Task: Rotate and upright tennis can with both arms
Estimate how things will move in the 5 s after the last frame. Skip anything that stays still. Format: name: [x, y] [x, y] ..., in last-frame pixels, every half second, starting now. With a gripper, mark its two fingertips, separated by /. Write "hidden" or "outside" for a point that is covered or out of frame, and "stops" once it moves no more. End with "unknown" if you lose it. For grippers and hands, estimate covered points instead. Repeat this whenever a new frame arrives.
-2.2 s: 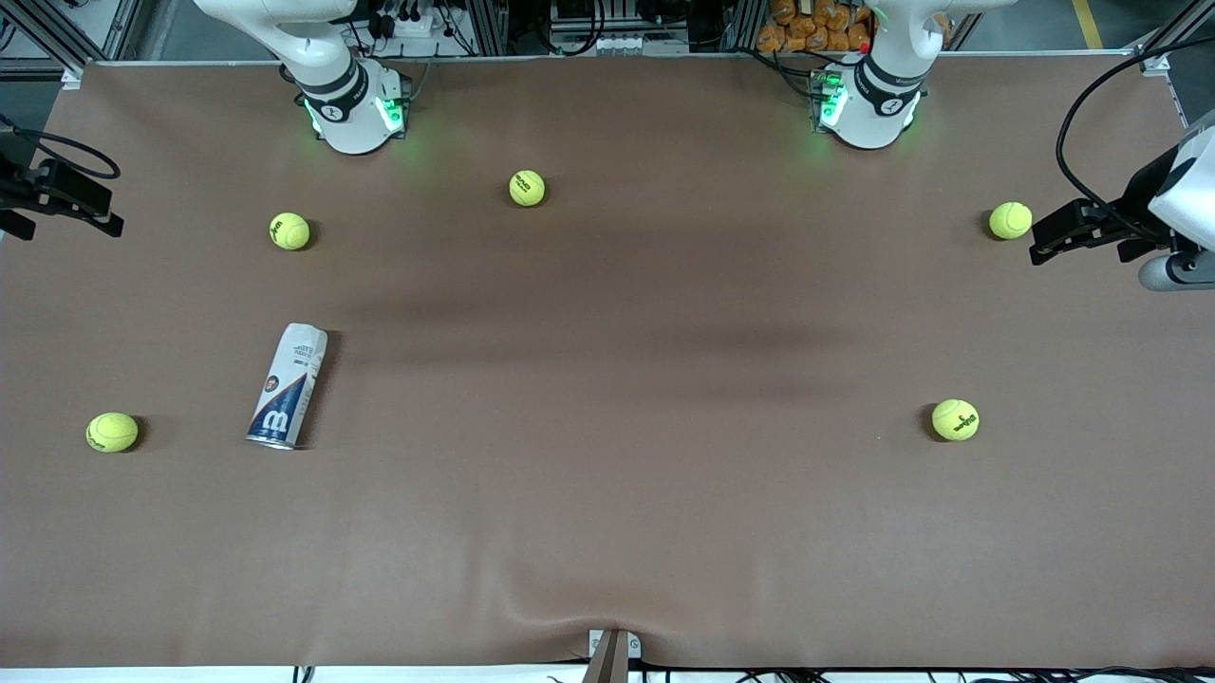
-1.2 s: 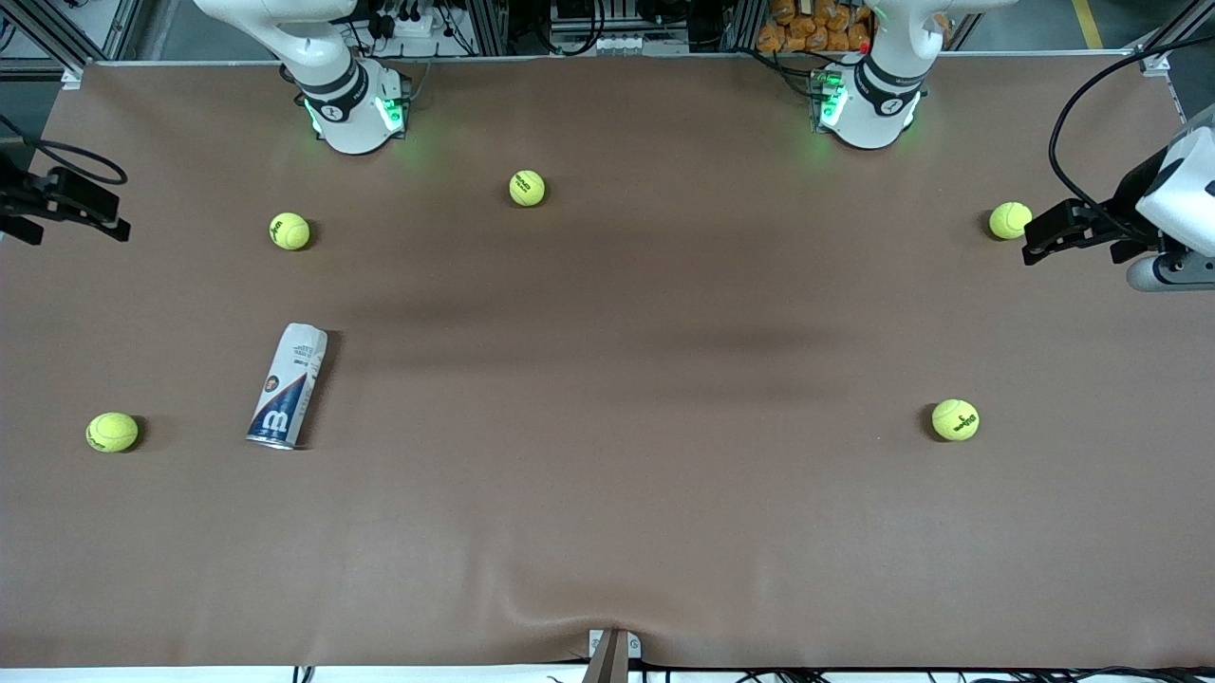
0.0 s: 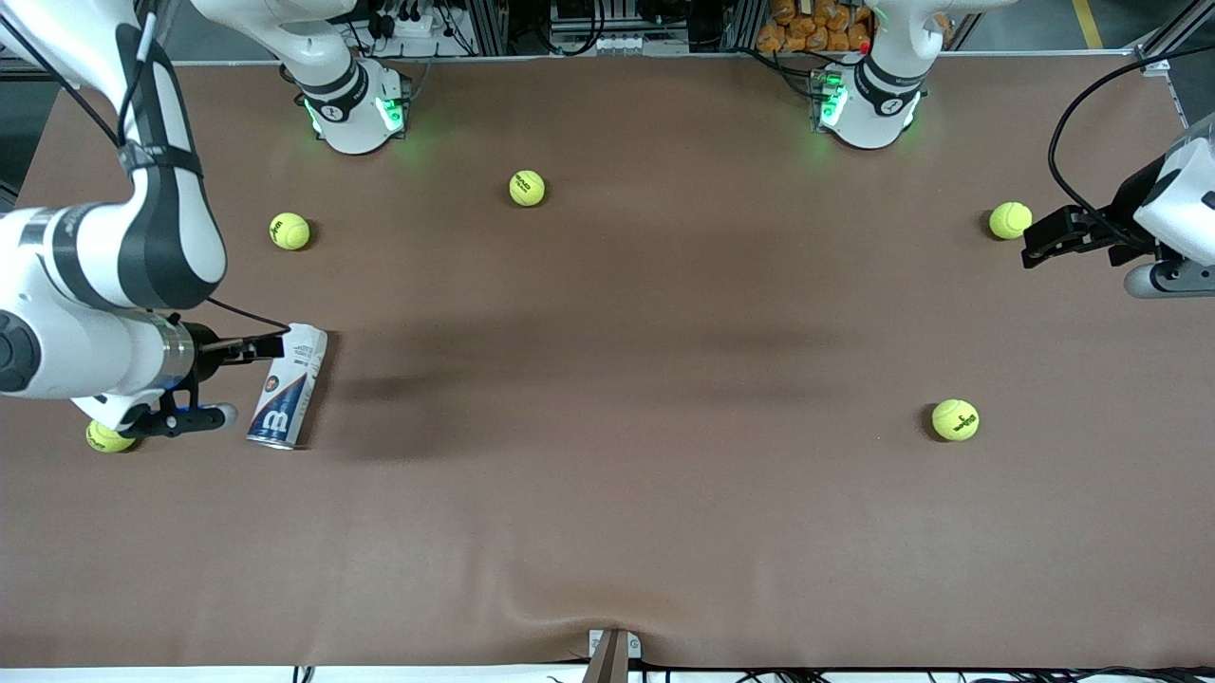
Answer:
white and blue tennis ball can: [287, 385] [287, 385] [287, 385] [287, 385] [287, 385] [287, 385] [287, 385] [296, 403] [346, 428] [493, 420] [584, 380]
robot's left gripper: [1028, 261]/[1108, 258] [1026, 263]/[1105, 260] [1027, 264]/[1106, 261] [1035, 265]/[1114, 261] [1034, 265]/[1113, 261] [1033, 265]/[1112, 261] [1035, 265]/[1113, 261] [1056, 266]/[1135, 259] [1069, 264]/[1148, 256] stops
robot's right gripper: [217, 357]/[277, 350] [230, 381]/[286, 377] [253, 385]/[305, 382] [255, 389]/[306, 387] [260, 388]/[310, 386] [265, 386]/[314, 385] [272, 387]/[307, 387] [253, 396]/[291, 395] [323, 442]/[363, 429] [500, 436]/[538, 403] [579, 400]/[595, 360]

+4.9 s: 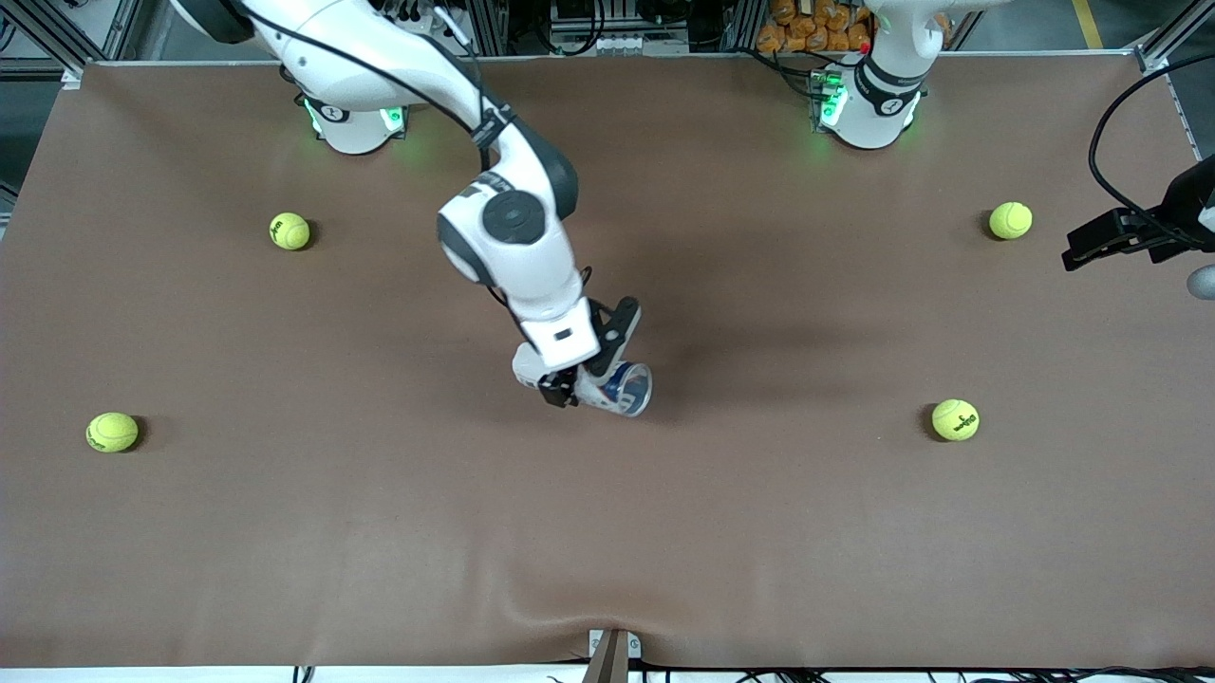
white and blue tennis ball can: [583, 379] [588, 384] [593, 388] [594, 389] [594, 389] [594, 389] [594, 389] [594, 389] [594, 389] [603, 377] [618, 357]
robot's left gripper: [1069, 264]/[1148, 256] [1064, 266]/[1142, 258] [1054, 273]/[1130, 265] [955, 316]/[1008, 316] [780, 373]/[810, 367] [702, 382]/[720, 371] [676, 393]/[690, 383] [655, 399]/[666, 389] [640, 397]/[648, 390] [635, 397]/[636, 396] [653, 378]/[654, 378]
robot's right gripper: [573, 402]/[593, 362] [588, 398]/[596, 356] [588, 403]/[596, 359] [580, 410]/[600, 367] [466, 453]/[511, 413] [339, 438]/[399, 409] [211, 378]/[281, 360] [120, 296]/[191, 288] [81, 251]/[152, 253] [49, 244]/[125, 246] [50, 243]/[126, 246]

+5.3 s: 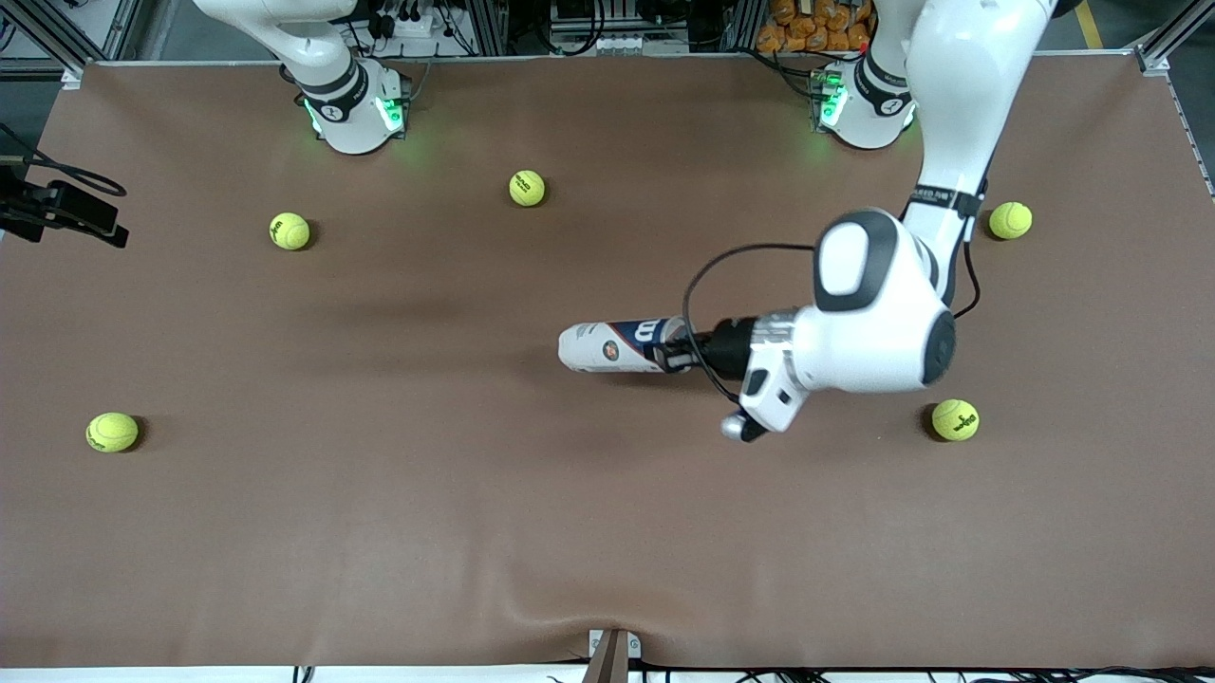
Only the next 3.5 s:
white and blue tennis ball can: [626, 345] [616, 333] [608, 323] stops
robot's left gripper: [646, 350]/[648, 349] [617, 323]/[619, 322] [594, 313]/[597, 313] [585, 311]/[592, 310] [564, 298]/[618, 290] [770, 278]/[841, 253] [1009, 281]/[1076, 252] [1062, 265]/[1134, 240]

